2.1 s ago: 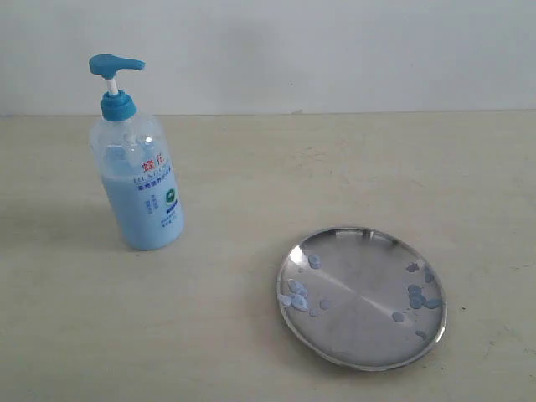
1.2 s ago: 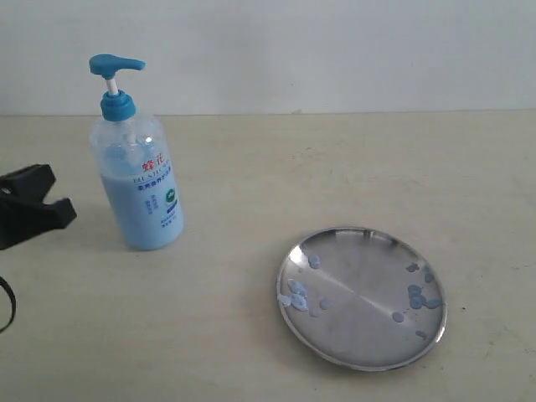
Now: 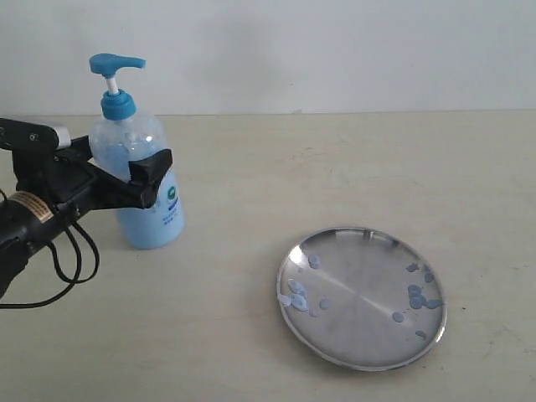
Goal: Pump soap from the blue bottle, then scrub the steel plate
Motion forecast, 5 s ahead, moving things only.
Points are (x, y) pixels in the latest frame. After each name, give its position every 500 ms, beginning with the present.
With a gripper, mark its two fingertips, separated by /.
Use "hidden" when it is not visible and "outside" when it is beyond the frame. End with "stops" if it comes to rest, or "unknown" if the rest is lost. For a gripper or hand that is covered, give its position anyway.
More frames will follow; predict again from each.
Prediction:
blue soap pump bottle: (138, 165) (147, 158) (147, 154) (150, 155) (176, 164) (209, 174) (224, 177) (234, 178) (243, 178) (240, 177) (237, 176)
robot's left gripper: (102, 138)/(168, 153) (132, 156)/(190, 173) (142, 159)/(187, 173) (149, 160)/(193, 177) (170, 158)/(208, 193) (202, 168)/(236, 209) (213, 169)/(244, 216) (227, 173)/(260, 220) stops
robot's right gripper: outside outside outside outside outside outside (341, 39)/(342, 39) (261, 78)/(262, 78) (275, 75)/(276, 75) (277, 96)/(277, 96) (280, 118)/(280, 118)

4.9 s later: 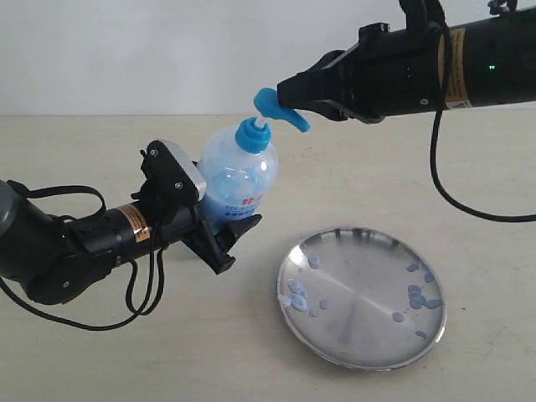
blue soap pump bottle: (237, 176) (238, 177) (221, 168) (226, 177) (247, 185) (241, 186) stops
robot's left gripper: (225, 172)/(260, 217) (226, 172)/(260, 217) (220, 175)/(264, 193) (226, 184)/(268, 202) (242, 188)/(279, 227) (236, 187)/(277, 232) (235, 186)/(276, 230) (230, 151)/(281, 200) (142, 135)/(202, 201) (82, 62)/(91, 69) outside
robot's right gripper: (277, 111)/(277, 111) (283, 117)/(283, 117) outside outside outside outside outside outside outside outside (373, 166)/(373, 166)

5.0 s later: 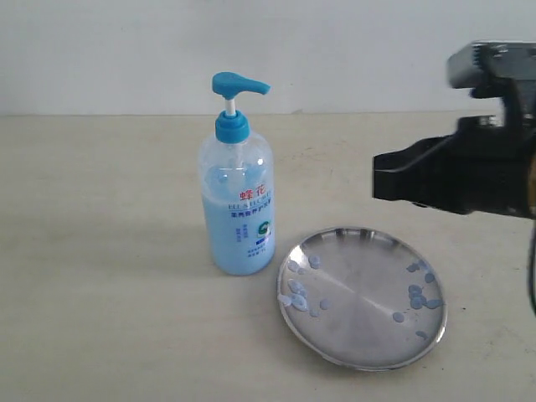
robot's right gripper: (373, 166)/(373, 166) (321, 226)/(321, 226) (360, 242)/(360, 242) (320, 265)/(320, 265) (292, 344)/(292, 344) (352, 271)/(352, 271) (364, 230)/(364, 230) (367, 261)/(367, 261) (362, 270)/(362, 270) (400, 271)/(400, 271) outside

